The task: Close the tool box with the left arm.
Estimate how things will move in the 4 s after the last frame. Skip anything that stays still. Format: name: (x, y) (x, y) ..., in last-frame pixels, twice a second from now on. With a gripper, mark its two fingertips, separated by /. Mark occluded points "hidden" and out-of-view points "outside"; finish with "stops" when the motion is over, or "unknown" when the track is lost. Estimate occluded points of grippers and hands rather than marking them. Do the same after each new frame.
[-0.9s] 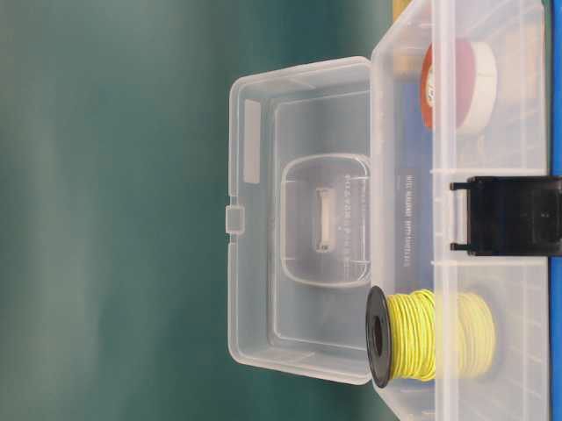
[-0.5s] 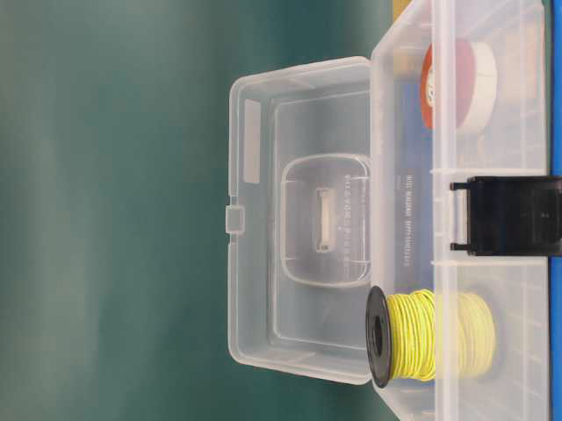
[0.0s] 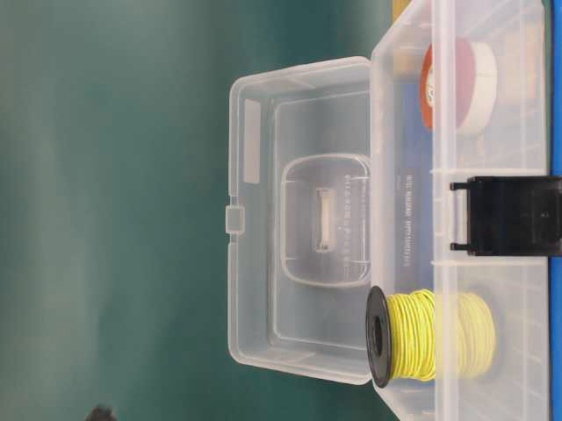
clear plastic tool box lid: (300, 221) (300, 221) (300, 221) (299, 221) (287, 221) (274, 220) (352, 214) (369, 213) (369, 213)
black robot gripper: (100, 406)/(111, 410) (185, 317)/(191, 321) (229, 287)/(235, 292) (251, 271)/(256, 277) (222, 276)/(228, 283) (210, 301)/(219, 313) (224, 370)/(235, 382) outside outside

